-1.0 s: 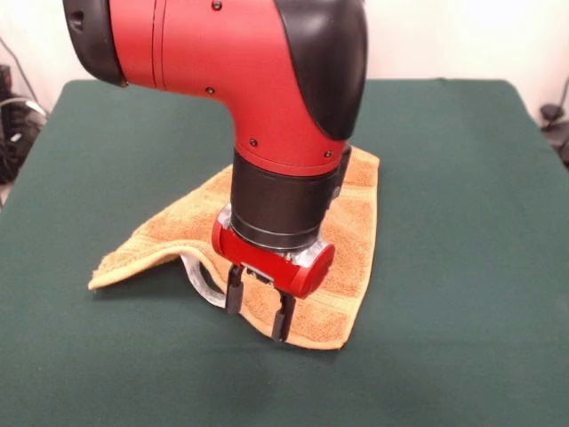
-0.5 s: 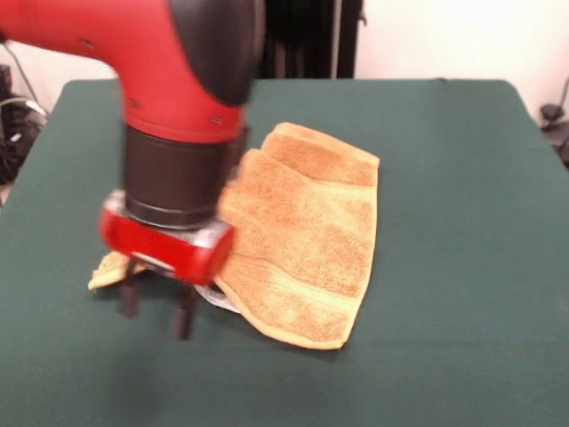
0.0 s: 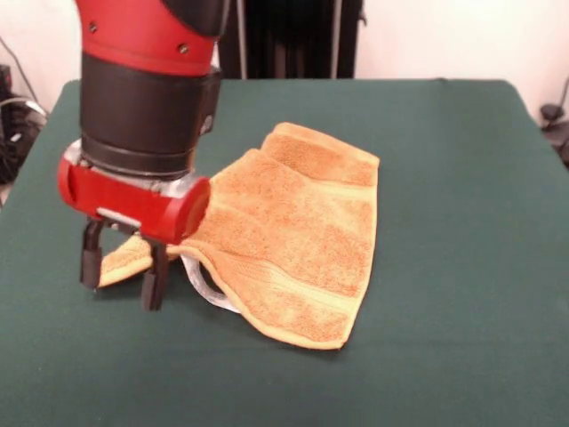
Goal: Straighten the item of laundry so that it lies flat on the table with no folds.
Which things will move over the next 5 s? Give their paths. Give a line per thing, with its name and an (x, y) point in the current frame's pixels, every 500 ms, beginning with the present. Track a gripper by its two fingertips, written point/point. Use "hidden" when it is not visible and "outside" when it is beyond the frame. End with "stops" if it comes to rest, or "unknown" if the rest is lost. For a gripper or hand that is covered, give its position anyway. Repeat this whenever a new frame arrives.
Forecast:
orange towel: (275, 238) (275, 238) (275, 238) (275, 239) (274, 243) (272, 252) (272, 253) (276, 262) (284, 271) (290, 277) (294, 282)
gripper: (147, 304)/(104, 287) (267, 302)/(218, 288) (337, 294)/(289, 281) (363, 322)/(318, 310) (391, 362)/(350, 352) (396, 388)/(353, 376) (396, 390)/(354, 376) (406, 405)/(363, 391) (424, 423)/(379, 409) outside/(390, 421) outside

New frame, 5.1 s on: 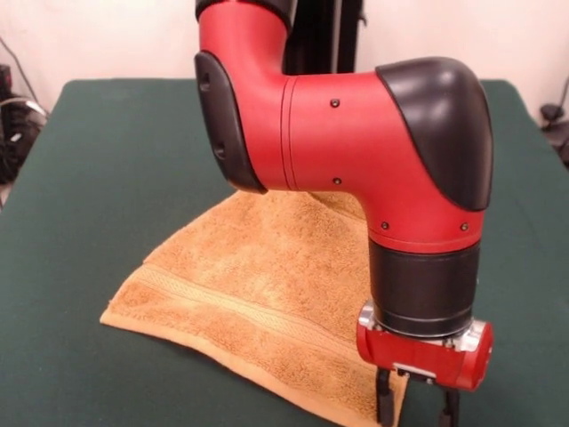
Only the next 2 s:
orange towel: (294, 283) (306, 294) (329, 311) (334, 314) (334, 314)

